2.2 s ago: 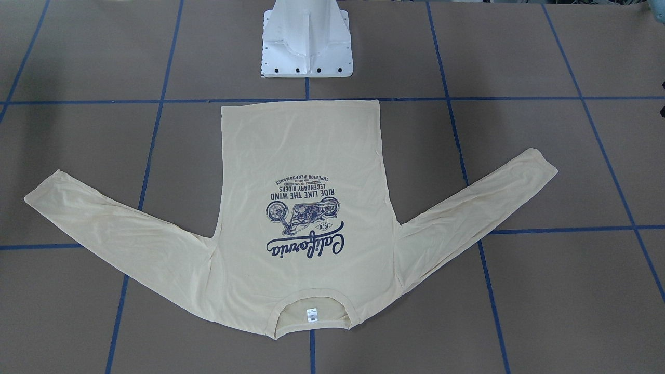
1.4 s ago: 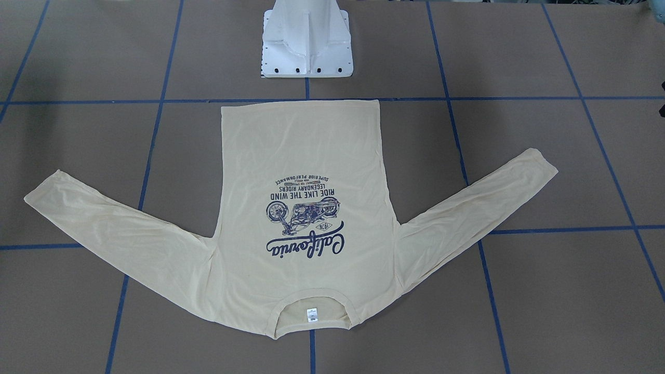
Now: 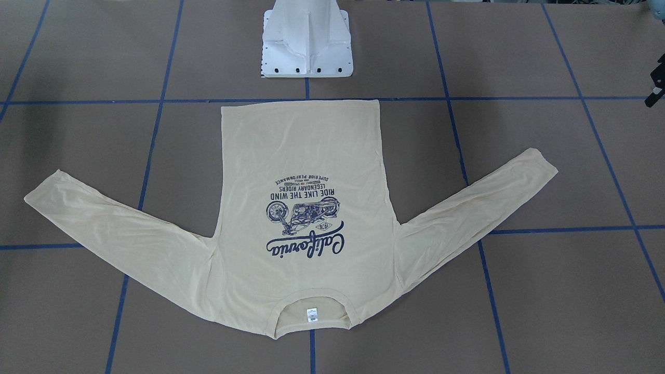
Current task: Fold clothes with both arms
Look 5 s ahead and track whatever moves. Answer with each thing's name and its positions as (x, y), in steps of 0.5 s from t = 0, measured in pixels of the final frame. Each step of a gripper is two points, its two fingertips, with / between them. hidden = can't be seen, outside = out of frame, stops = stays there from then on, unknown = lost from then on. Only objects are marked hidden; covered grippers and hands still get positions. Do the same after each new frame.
cream long-sleeve shirt: (298, 222) (298, 222) (298, 222) (298, 222) (298, 222) (299, 222) (300, 222) (308, 222) (317, 222) (325, 220) (326, 219)
robot's left gripper: outside/(649, 107) outside/(648, 108) outside/(648, 107) outside/(648, 106) outside/(648, 105) outside/(648, 105) outside/(644, 102) outside/(637, 97) outside/(637, 98) outside/(635, 102) (638, 148)/(599, 133)
robot's right gripper: outside outside (23, 210)/outside (36, 207)/(6, 201) (42, 203)/(15, 197) (38, 201)/(32, 199) (48, 196)/(48, 196) (130, 213)/(130, 213) (273, 227)/(273, 227) (364, 223)/(363, 223) (404, 208)/(399, 207)

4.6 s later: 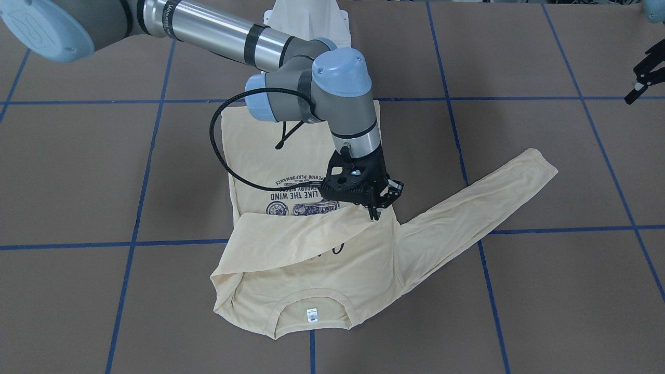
cream long-sleeve shirt: (326, 219) (326, 219) (326, 219) (326, 219) (326, 219) (326, 219) (326, 219) (325, 219) (322, 220) (317, 221) (312, 221)
robot's left gripper: outside/(631, 104) (629, 155)/(590, 142) (599, 173)/(563, 163) (592, 174)/(566, 168) (572, 174)/(554, 169) (564, 174)/(547, 170) (559, 173)/(546, 170) (548, 169)/(548, 169) (511, 162)/(510, 162) (396, 170)/(396, 170) (270, 169)/(270, 169)
robot's right gripper: (374, 218)/(373, 218) (412, 207)/(398, 206) (423, 207)/(383, 204) (407, 211)/(367, 207) (402, 212)/(362, 208) (400, 211)/(360, 207) (400, 211)/(360, 207) (398, 211)/(359, 207) (334, 209)/(297, 207) (206, 213)/(170, 213) (133, 221)/(95, 221)

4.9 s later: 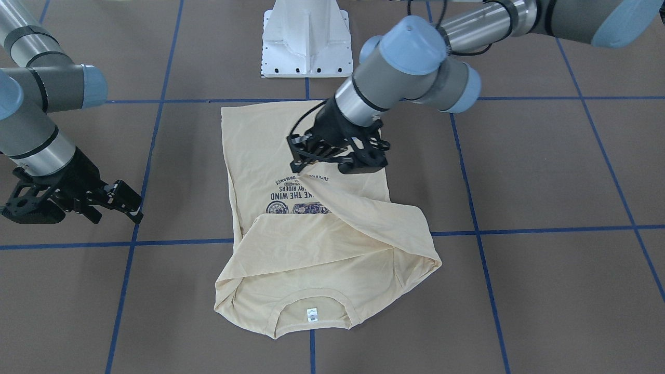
robot's left gripper: (298, 171)/(298, 171) (234, 163)/(233, 163) (221, 174)/(220, 174) (248, 180)/(216, 180) (336, 180)/(302, 176) (351, 178)/(317, 174) (351, 178)/(317, 174) (351, 178)/(317, 174) (352, 178)/(319, 175) (378, 147)/(349, 147) (380, 113)/(356, 117)
robot's right gripper: (142, 220)/(104, 220) (126, 222)/(88, 221) (120, 222)/(81, 221) (155, 203)/(121, 199) (232, 145)/(205, 138) (244, 119)/(220, 108) (241, 116)/(218, 105) (235, 117)/(217, 107) (229, 113)/(227, 112) (229, 106)/(229, 106) (229, 106)/(228, 106)

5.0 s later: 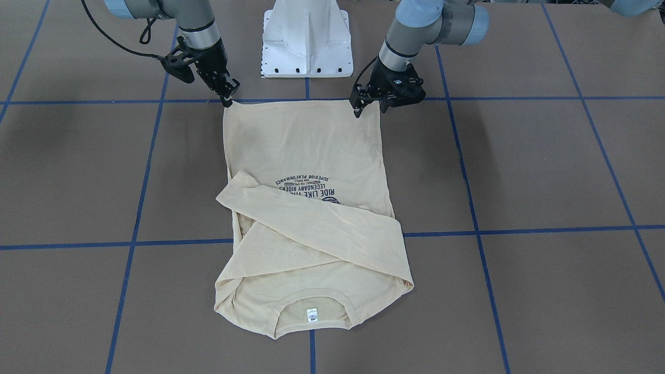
cream long-sleeve shirt: (309, 220) (309, 220) (309, 220) (309, 220) (309, 220) (309, 220) (306, 201) (303, 179) (305, 206) (306, 227) (307, 231)
robot's left gripper: (381, 112)/(356, 116) (390, 98)/(369, 103) (388, 96)/(369, 102) (383, 99)/(366, 104) (381, 100)/(367, 104) (372, 99)/(372, 99) (374, 69)/(373, 69) (381, 58)/(381, 58) (392, 145)/(392, 145) (404, 204)/(404, 204) (405, 248)/(405, 248)
robot's right gripper: (229, 106)/(228, 106) (228, 106)/(228, 106) (227, 106)/(227, 106) (226, 106)/(226, 106) (225, 106)/(225, 106) (226, 105)/(226, 105) (213, 80)/(213, 79) (203, 70)/(203, 70) (204, 149)/(204, 149) (200, 227)/(200, 227) (210, 272)/(210, 272)

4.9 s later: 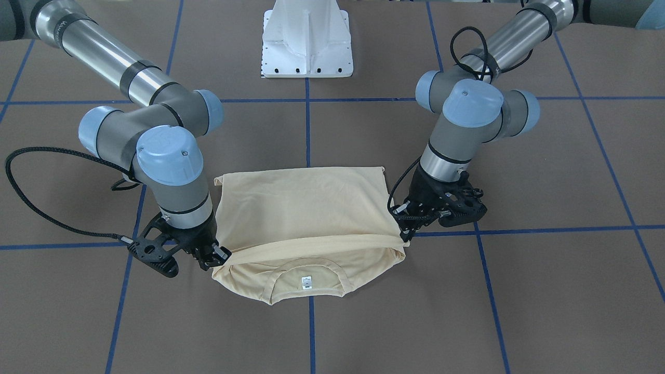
cream long-sleeve shirt: (306, 231) (308, 232) (309, 233) (309, 234) (309, 234) (309, 234) (309, 234) (309, 234) (301, 225) (289, 211) (278, 198)
robot's left gripper: (404, 239)/(404, 239) (409, 260)/(409, 260) (413, 267)/(410, 267) (420, 267)/(406, 270) (432, 268)/(415, 271) (444, 265)/(425, 268) stops
robot's right gripper: (207, 265)/(207, 265) (215, 280)/(214, 280) (217, 285)/(216, 285) (233, 292)/(208, 279) (229, 236)/(201, 222) (237, 201)/(215, 186) (235, 193)/(215, 178) (228, 190)/(216, 181) (225, 183)/(225, 183) (215, 175)/(215, 175) (210, 137)/(210, 137)

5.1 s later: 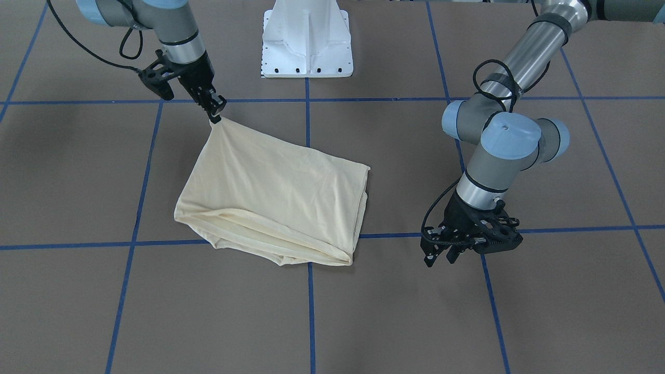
cream long-sleeve shirt: (274, 194) (270, 178) (266, 163) (266, 163) (266, 163) (266, 163) (266, 163) (266, 163) (276, 172) (286, 182) (293, 189)
robot's left gripper: (448, 262)/(427, 265) (443, 256)/(422, 258) (411, 201)/(390, 202) (380, 161)/(360, 163) (364, 153)/(345, 155) (356, 156)/(344, 157) (359, 161)/(348, 162) (362, 163)/(352, 165) (356, 164)/(355, 165) (363, 193)/(362, 193) (374, 256)/(373, 256)
robot's right gripper: (218, 118)/(218, 118) (240, 64)/(232, 59) (239, 91)/(218, 76) (210, 163)/(182, 147) (197, 182)/(166, 165) (193, 185)/(163, 168) (193, 186)/(163, 168) (193, 186)/(163, 168) (194, 185)/(164, 167) (200, 182)/(170, 165) (239, 162)/(209, 149)

